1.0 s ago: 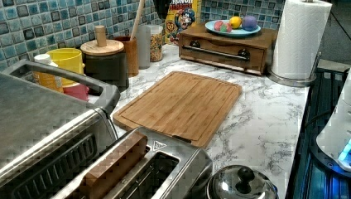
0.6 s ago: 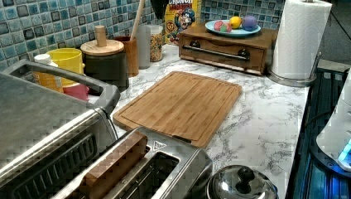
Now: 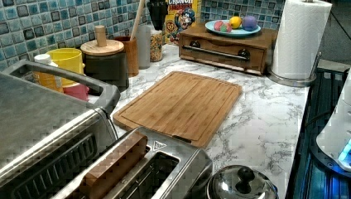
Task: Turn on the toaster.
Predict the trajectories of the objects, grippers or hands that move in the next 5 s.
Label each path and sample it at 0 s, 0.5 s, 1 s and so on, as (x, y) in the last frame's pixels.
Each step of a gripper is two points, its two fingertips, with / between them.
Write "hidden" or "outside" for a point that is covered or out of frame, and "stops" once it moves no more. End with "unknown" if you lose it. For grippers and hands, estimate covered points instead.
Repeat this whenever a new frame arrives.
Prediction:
brown toy toast slice: (115, 167) (115, 167) (115, 167) (115, 167) (115, 167) (115, 168) (115, 168) (115, 172) (115, 178) (114, 179) (114, 181)
black robot gripper: (157, 30)/(160, 28) (154, 45)/(156, 44) (154, 69)/(156, 68) (170, 83)/(173, 82) (186, 106)/(189, 104) (188, 122)/(191, 120) (190, 138)/(193, 136) (189, 149)/(192, 147) (186, 157)/(189, 155) (184, 160)/(187, 158) (183, 162)/(185, 160)

